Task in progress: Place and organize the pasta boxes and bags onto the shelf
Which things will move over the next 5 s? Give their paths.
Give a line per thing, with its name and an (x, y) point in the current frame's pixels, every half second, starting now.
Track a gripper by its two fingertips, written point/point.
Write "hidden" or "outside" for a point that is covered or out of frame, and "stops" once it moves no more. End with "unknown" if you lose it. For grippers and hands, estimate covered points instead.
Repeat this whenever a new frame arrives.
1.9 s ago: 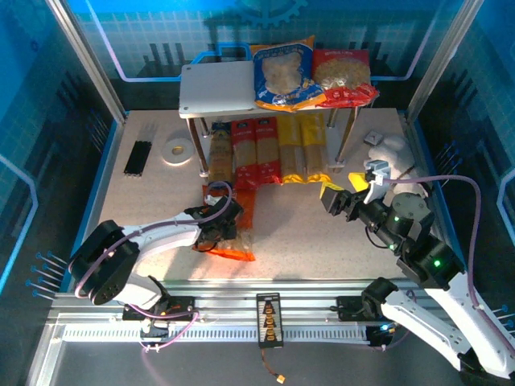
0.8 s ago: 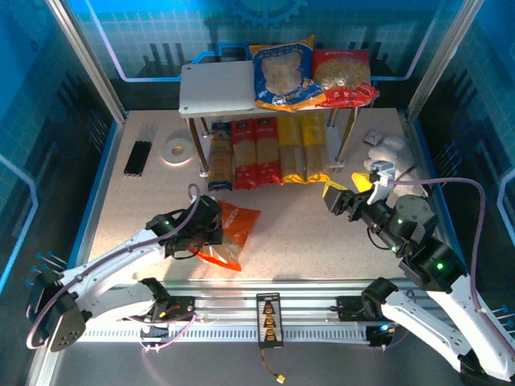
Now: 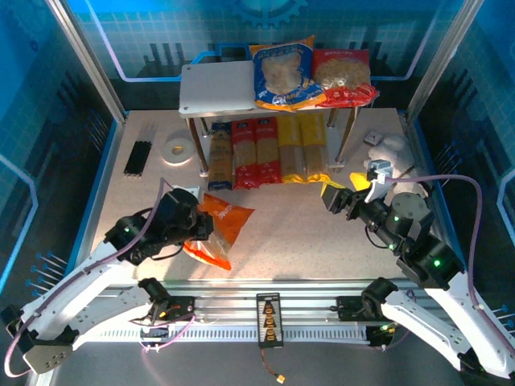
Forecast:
orange pasta bag: (216, 229) (211, 211) (206, 187) (202, 148) (203, 110) (196, 95) (209, 81) (219, 79) (225, 80) (225, 83) (221, 84)
robot's left gripper: (209, 222)/(211, 222) (200, 203)/(201, 204) (194, 183)/(196, 183) (188, 141)/(190, 141) (183, 90)/(186, 91) (187, 79)/(189, 79) (198, 59)/(200, 59) (211, 57)/(213, 57) (221, 67)/(222, 66) (209, 83)/(228, 79) (192, 91)/(213, 87)
robot's right gripper: (326, 180)/(350, 175) (323, 180)/(347, 175) (320, 179)/(344, 174) (318, 179)/(342, 173) (316, 177)/(340, 172) (318, 176)/(343, 170) stops

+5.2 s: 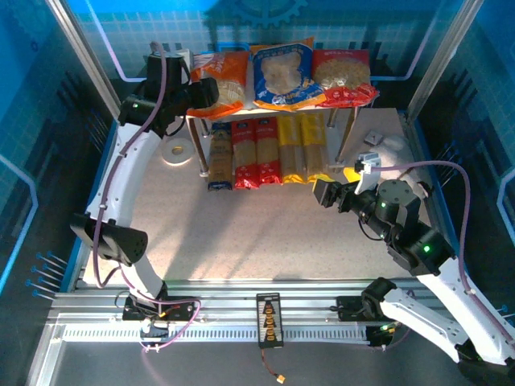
robot's left gripper: (190, 91)/(211, 88) (198, 87)/(217, 85) (233, 103)/(241, 104) (229, 106)/(245, 108) (189, 71)/(203, 70) (209, 76)/(219, 76) (201, 77)/(218, 76) (155, 123)/(178, 123) (158, 207)/(188, 203) (152, 204)/(181, 196) (157, 189)/(186, 185)
robot's right gripper: (319, 176)/(344, 170) (318, 176)/(343, 171) (318, 177)/(343, 171) (319, 177)/(344, 172) (319, 177)/(344, 172) (320, 179)/(343, 174) (323, 180)/(347, 175) (336, 183)/(365, 179) (341, 194)/(375, 192) (349, 199)/(382, 199) (342, 202)/(375, 202)

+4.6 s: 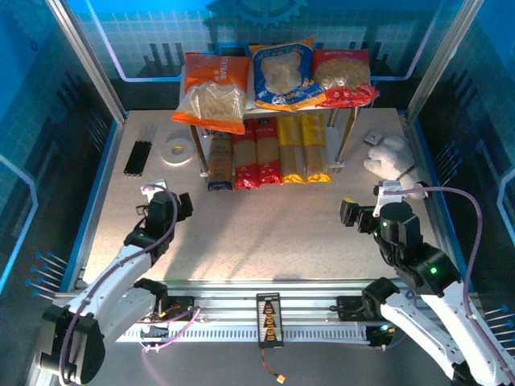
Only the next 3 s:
robot's left gripper: (151, 203)/(180, 196) (159, 188)/(187, 185) (164, 182)/(192, 181) stops
robot's right gripper: (348, 199)/(382, 199) (343, 202)/(376, 202) (351, 196)/(382, 200) (356, 188)/(385, 193) (338, 188)/(366, 186) (337, 177)/(365, 176) (337, 178)/(365, 176)

